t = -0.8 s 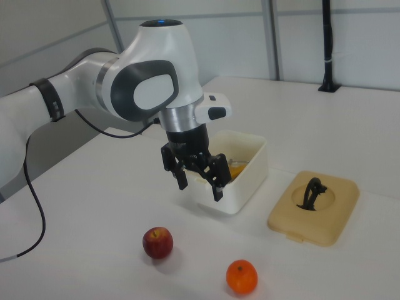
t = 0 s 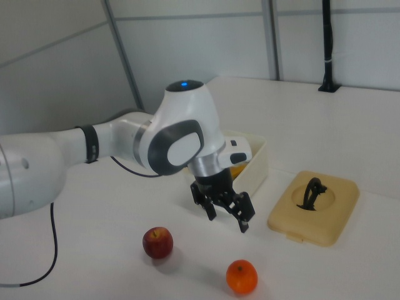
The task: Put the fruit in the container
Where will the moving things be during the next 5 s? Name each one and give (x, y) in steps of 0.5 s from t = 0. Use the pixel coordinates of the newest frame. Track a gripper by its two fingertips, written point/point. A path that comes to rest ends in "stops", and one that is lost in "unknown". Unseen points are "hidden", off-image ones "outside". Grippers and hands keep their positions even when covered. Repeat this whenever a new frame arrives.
orange: (242, 277) (242, 277) (242, 260) (241, 222) (239, 191) (230, 187) (224, 185) stops
gripper: (244, 229)/(214, 218) (256, 258)/(228, 248) (256, 278)/(229, 269) (259, 264)/(238, 256) (246, 182)/(228, 170) (223, 171)/(212, 157) (223, 169)/(212, 152) (204, 190)/(188, 177) (179, 227)/(161, 216) (174, 243)/(156, 234) (170, 242)/(155, 235)

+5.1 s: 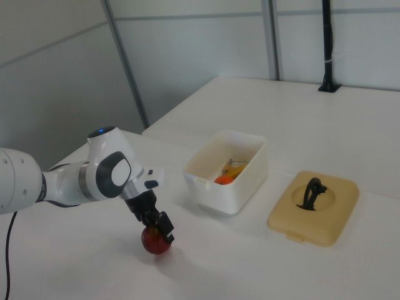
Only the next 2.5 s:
red apple: (156, 239) (180, 210) (204, 181) (220, 166) (226, 169) (230, 172)
gripper: (171, 240)/(156, 232) (190, 184)/(176, 172) (220, 164)/(212, 146) (226, 164)/(218, 142) (214, 175)/(200, 158) (226, 195)/(196, 184)

